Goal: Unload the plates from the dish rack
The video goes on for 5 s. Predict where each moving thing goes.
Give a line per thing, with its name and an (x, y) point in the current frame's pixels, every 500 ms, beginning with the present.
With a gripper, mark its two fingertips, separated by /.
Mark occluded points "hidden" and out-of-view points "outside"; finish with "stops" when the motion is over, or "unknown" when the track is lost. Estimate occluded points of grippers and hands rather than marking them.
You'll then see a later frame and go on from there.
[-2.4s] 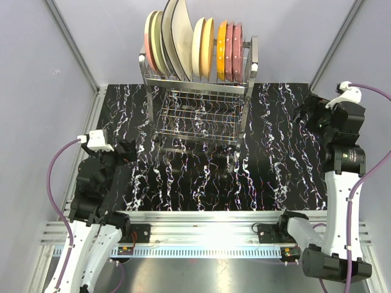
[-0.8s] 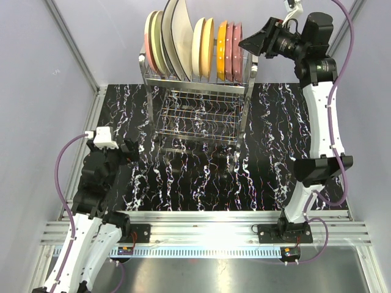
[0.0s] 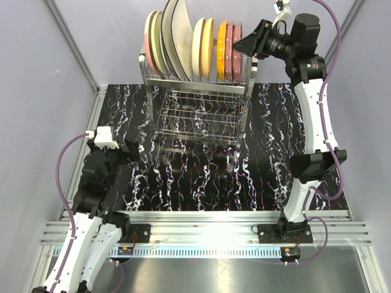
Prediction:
pink polka-dot plate: (238, 52) (238, 52) (240, 51) (242, 46) (242, 44) (243, 43) (247, 41) (253, 37) (262, 33) (267, 38) (267, 67)
robot's left gripper: (113, 142)/(137, 141) (113, 142)/(137, 141) (113, 142)/(137, 141) (114, 143)/(137, 141) (114, 143)/(137, 141) (114, 143)/(137, 141) (114, 143)/(137, 141) (114, 142)/(137, 141) (114, 142)/(137, 141) (116, 142)/(139, 142) (140, 137)/(155, 136)
robot's right gripper: (232, 46)/(237, 47) (234, 47)/(234, 47) (239, 41)/(239, 41) (245, 33)/(245, 33) (246, 30)/(246, 30) (249, 30)/(249, 30) (255, 26)/(255, 26) (261, 24)/(261, 24) (273, 18)/(273, 18) (280, 22)/(280, 22) (277, 64)/(277, 64)

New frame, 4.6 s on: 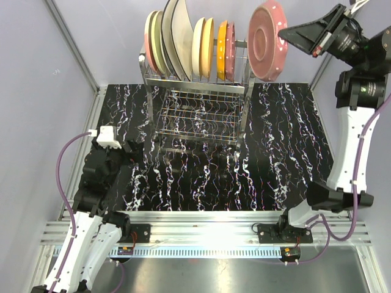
pink polka-dot plate: (268, 41) (265, 78) (255, 116) (238, 146) (234, 151) (229, 155) (221, 161) (213, 167) (185, 160) (156, 143) (133, 125)
robot's left gripper: (120, 142)/(142, 142) (147, 136)/(158, 133) (174, 139)/(177, 128) (202, 145)/(211, 128) (207, 153)/(218, 135) (212, 157)/(217, 151) (213, 159)/(215, 156) (200, 169)/(202, 166) (170, 160)/(172, 159) (143, 146)/(145, 144) (121, 132)/(121, 130)
robot's right gripper: (280, 32)/(280, 32) (275, 76)/(275, 76) (261, 109)/(261, 109) (238, 142)/(238, 142) (228, 157)/(228, 157) (221, 167)/(221, 167) (220, 171)/(220, 167) (225, 174)/(228, 154) (246, 153)/(260, 135) (247, 156)/(262, 143) (247, 158)/(262, 145)

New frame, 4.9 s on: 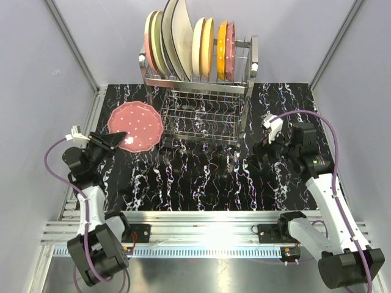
pink polka-dot plate: (136, 126) (126, 121) (124, 120) (130, 110) (137, 107) (139, 111) stops
robot's left gripper: (123, 133)/(124, 131) (111, 130)/(111, 127) (111, 132)/(111, 128) (123, 117)/(123, 114) (130, 114)/(131, 109) (126, 124)/(131, 109) (111, 113)/(124, 100) (115, 125)/(134, 121) (117, 143)/(139, 143) (114, 144)/(136, 144) (113, 144)/(136, 144)
robot's right gripper: (247, 158)/(262, 145) (248, 159)/(262, 145) (248, 159)/(263, 145) (249, 158)/(264, 145) (251, 158)/(266, 145) (252, 158)/(268, 145) (255, 154)/(271, 142) (247, 103)/(260, 90) (229, 58)/(239, 55) (226, 48)/(235, 48) (226, 50)/(233, 50)

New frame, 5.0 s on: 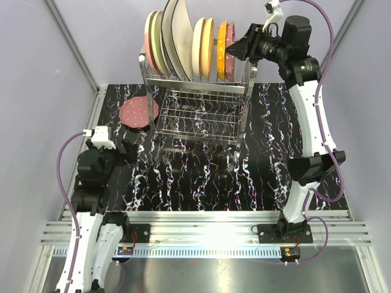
pink polka-dot plate: (230, 51) (230, 51) (230, 51) (234, 50) (233, 44) (234, 42) (237, 40) (240, 39) (245, 35) (251, 40) (250, 58)
robot's left gripper: (113, 144)/(136, 144) (113, 144)/(136, 144) (113, 144)/(136, 144) (113, 144)/(136, 144) (114, 145)/(136, 144) (114, 145)/(136, 144) (114, 145)/(136, 144) (114, 145)/(137, 144) (120, 144)/(141, 144) (129, 143)/(148, 143) (141, 138)/(152, 132)
robot's right gripper: (226, 50)/(232, 50) (224, 50)/(228, 50) (229, 48)/(229, 48) (233, 42)/(234, 43) (236, 35)/(236, 35) (238, 34)/(238, 35) (245, 30)/(245, 30) (246, 30)/(246, 30) (254, 25)/(254, 26) (262, 28)/(262, 28) (265, 48)/(265, 48)

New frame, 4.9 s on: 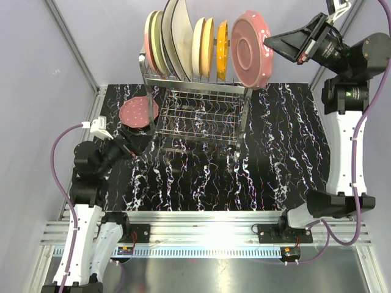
pink polka-dot plate: (252, 49) (246, 84) (237, 119) (227, 153) (224, 159) (224, 160) (229, 160) (230, 165) (222, 168) (194, 164) (169, 156)
robot's left gripper: (137, 139)/(151, 135) (150, 131)/(154, 120) (189, 139)/(195, 124) (198, 141)/(204, 124) (207, 153)/(214, 136) (211, 156)/(213, 152) (215, 160)/(217, 157) (217, 162)/(219, 159) (211, 169)/(213, 167) (186, 170)/(187, 169) (155, 160)/(157, 159)
robot's right gripper: (265, 40)/(265, 40) (259, 73)/(259, 73) (245, 111)/(245, 111) (229, 144)/(229, 144) (220, 155)/(220, 155) (218, 167)/(219, 166) (220, 171)/(220, 170) (218, 171)/(220, 164) (224, 168)/(231, 148) (242, 154)/(255, 137) (247, 155)/(262, 141)

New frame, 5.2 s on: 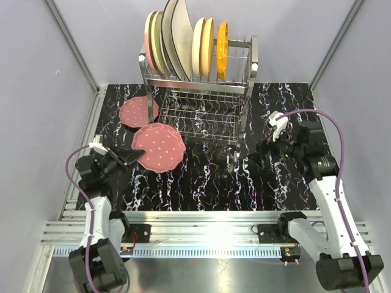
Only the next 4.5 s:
pink polka-dot plate: (159, 148) (145, 131) (130, 121) (122, 113) (123, 103) (133, 106) (138, 109) stops
robot's left gripper: (143, 152)/(144, 150) (131, 137)/(131, 135) (118, 133)/(116, 131) (107, 124)/(105, 122) (112, 114)/(111, 110) (122, 109)/(122, 106) (129, 114)/(129, 110) (130, 121)/(133, 113) (125, 121)/(132, 111) (117, 124)/(127, 115)

